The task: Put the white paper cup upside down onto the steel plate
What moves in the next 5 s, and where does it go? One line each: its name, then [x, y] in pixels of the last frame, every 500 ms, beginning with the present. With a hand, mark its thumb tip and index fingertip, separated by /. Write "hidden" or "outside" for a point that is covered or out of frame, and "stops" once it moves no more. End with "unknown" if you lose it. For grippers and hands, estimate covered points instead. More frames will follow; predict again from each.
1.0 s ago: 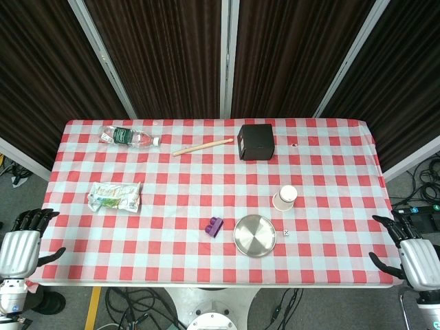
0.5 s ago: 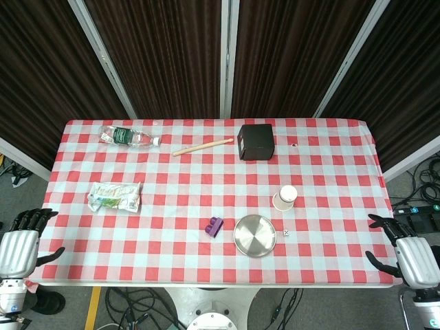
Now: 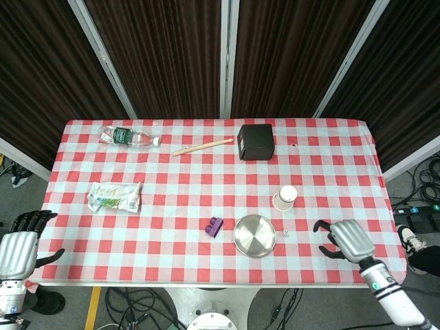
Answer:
small white die: [286, 233] [286, 233] [286, 233] [281, 232] [264, 233] [264, 233] [264, 232] [264, 232] [264, 232] hidden hidden
white paper cup: [285, 198] [285, 198] [285, 198] [285, 198] [285, 198] [285, 198] [285, 198] [284, 198] [281, 201] [266, 220] [258, 232]
right robot hand: [320, 247]/[315, 230] [293, 241]/[288, 229] [289, 237]/[285, 228] [284, 236]/[280, 229] [267, 236]/[263, 230] [282, 217]/[282, 203] [297, 210]/[296, 174] [293, 208]/[289, 178] [287, 207]/[282, 187] [274, 226]/[267, 207] [267, 237]/[257, 219]

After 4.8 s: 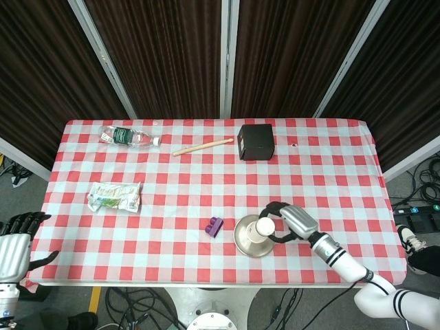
white paper cup: [260, 230] [256, 233] [253, 234] [254, 235] [255, 231] [257, 227] [257, 227] [255, 232] [258, 227] [274, 206] [281, 197]
right robot hand: [269, 236]/[260, 217] [264, 240]/[254, 221] [261, 241]/[250, 222] [261, 241]/[250, 222] [262, 237]/[252, 219] [264, 233]/[254, 215] [265, 233]/[255, 214] [263, 237]/[252, 219] [267, 233]/[256, 214] [281, 213]/[275, 193] [303, 203]/[300, 176]

